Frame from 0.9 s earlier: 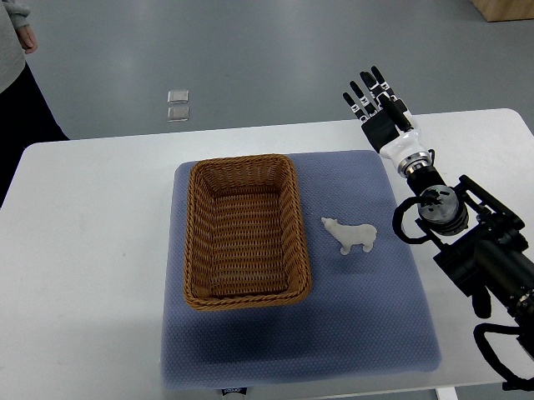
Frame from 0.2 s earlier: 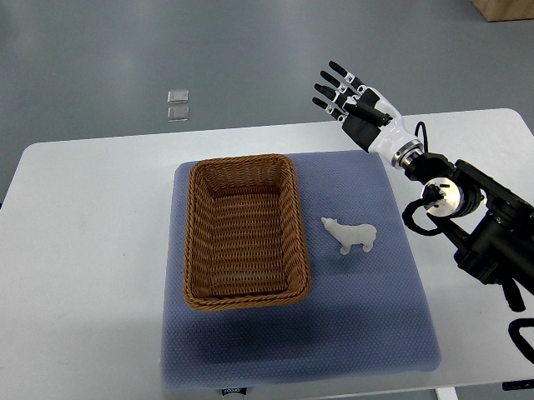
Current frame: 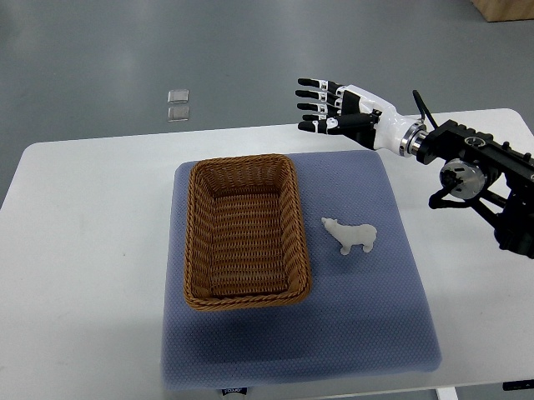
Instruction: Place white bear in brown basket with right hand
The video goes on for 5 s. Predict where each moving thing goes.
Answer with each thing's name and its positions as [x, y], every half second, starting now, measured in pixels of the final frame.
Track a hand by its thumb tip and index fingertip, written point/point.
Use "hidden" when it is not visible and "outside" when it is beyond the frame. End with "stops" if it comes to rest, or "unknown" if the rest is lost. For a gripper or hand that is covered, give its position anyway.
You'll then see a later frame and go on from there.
white toy bear: [350, 235] [350, 235] [350, 235] [350, 235] [350, 234] [355, 225] [378, 127] [306, 126] [227, 178] [224, 213] [228, 209]
right robot hand: [300, 127]/[300, 82] [360, 193]/[325, 150] [360, 222]/[327, 177] [358, 252]/[327, 208] [355, 248]/[335, 214] [356, 236]/[345, 210] [382, 140]/[368, 110] [310, 138]/[297, 108] [234, 189]/[220, 163] [230, 226]/[215, 199] [242, 222]/[216, 184]

